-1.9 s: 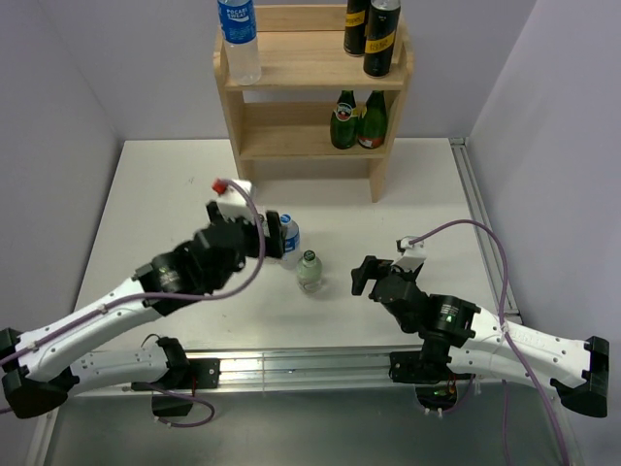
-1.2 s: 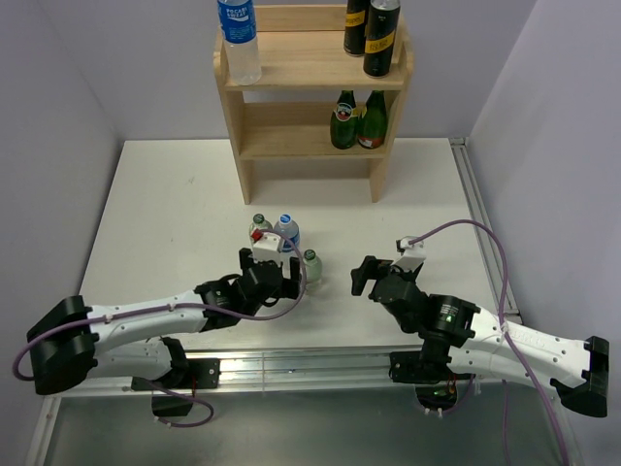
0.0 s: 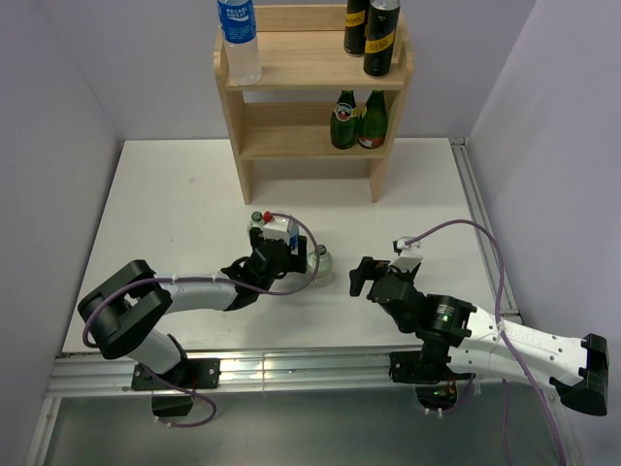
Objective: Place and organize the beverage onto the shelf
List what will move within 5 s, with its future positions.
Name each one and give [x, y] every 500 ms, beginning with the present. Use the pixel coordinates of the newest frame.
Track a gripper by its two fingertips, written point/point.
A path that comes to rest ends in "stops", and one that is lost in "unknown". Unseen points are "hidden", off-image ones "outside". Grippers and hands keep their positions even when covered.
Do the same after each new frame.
blue-labelled plastic drink bottle: [289, 239] [288, 237] [287, 218] [301, 139] [278, 54] [288, 43] [290, 40] [277, 33] [279, 32] [287, 32] [287, 31]
left gripper: [255, 230]/[303, 237] [255, 229]/[300, 234] [265, 212]/[298, 215] [270, 120]/[313, 124] [245, 43]/[291, 44] [258, 37]/[306, 37] [265, 36]/[308, 37] [251, 30]/[292, 28] [244, 29]/[294, 25] [239, 28]/[303, 26] [243, 32]/[304, 31]

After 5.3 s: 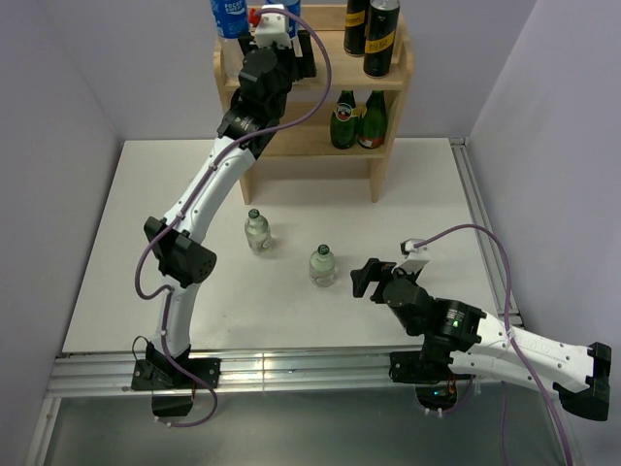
left gripper: [244, 35]/[304, 32] [245, 38]/[304, 36] [241, 47]/[298, 44] [244, 89]/[303, 88] [228, 197]/[283, 196] [228, 236]/[277, 232] [232, 230]/[275, 226] [236, 223]/[274, 219] [239, 198]/[278, 198] [241, 123]/[286, 120] [248, 115]/[291, 114]

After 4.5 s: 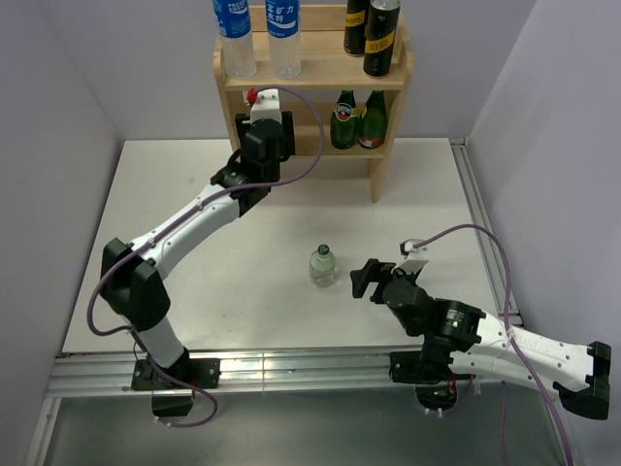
left gripper: [242, 116]/[287, 113] [249, 115]/[291, 114] [241, 113]/[282, 111] [233, 113]/[282, 109] [228, 119]/[280, 112] [209, 133]/[264, 122] [235, 220]/[290, 230] [262, 265]/[315, 297] [288, 264]/[335, 290] [294, 254]/[339, 270] [295, 246]/[336, 259]

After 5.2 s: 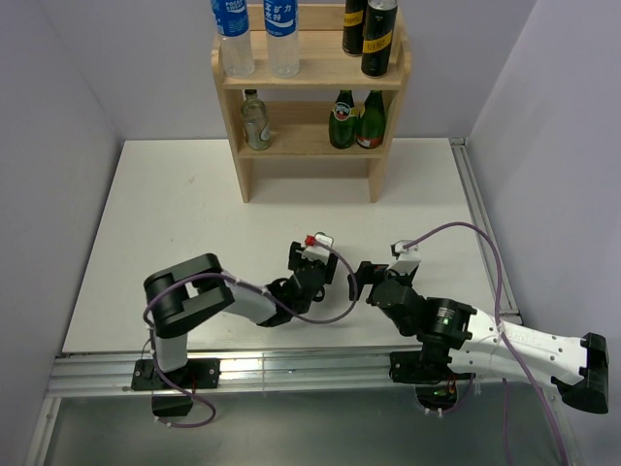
clear glass bottle with green cap: [318, 253] hidden hidden hidden hidden hidden hidden hidden hidden [287, 121] [287, 121]
left gripper: [296, 244]/[335, 255] [272, 149]/[316, 151] [269, 136]/[311, 139] [270, 131]/[311, 134] [266, 116]/[310, 117] [267, 111]/[310, 110] [269, 111]/[311, 109] [268, 111]/[312, 109] [259, 109]/[312, 108] [246, 106]/[301, 103] [249, 111]/[303, 109]

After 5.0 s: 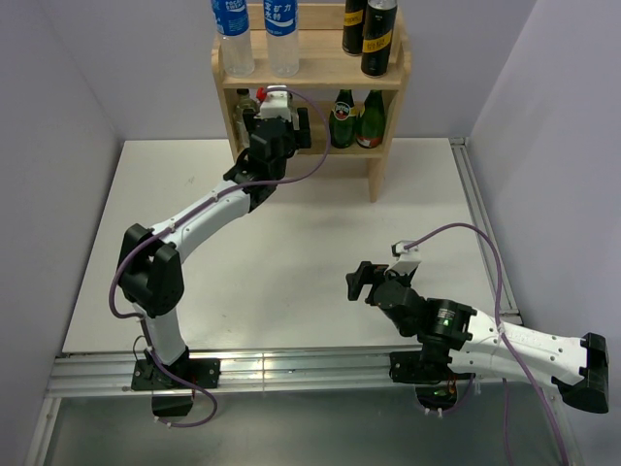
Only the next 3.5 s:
left gripper: [248, 111]/[303, 109] [255, 109]/[301, 107] [256, 109]/[301, 107] [250, 117]/[301, 115] [249, 132]/[302, 132] [227, 173]/[269, 182] [212, 187]/[218, 219] [197, 191]/[193, 233]
right gripper: [351, 299]/[369, 303] [351, 298]/[369, 302] [351, 298]/[370, 302] [352, 298]/[370, 302] [352, 298]/[371, 302] [369, 268]/[385, 283] [409, 197]/[421, 237] [413, 180]/[423, 225]

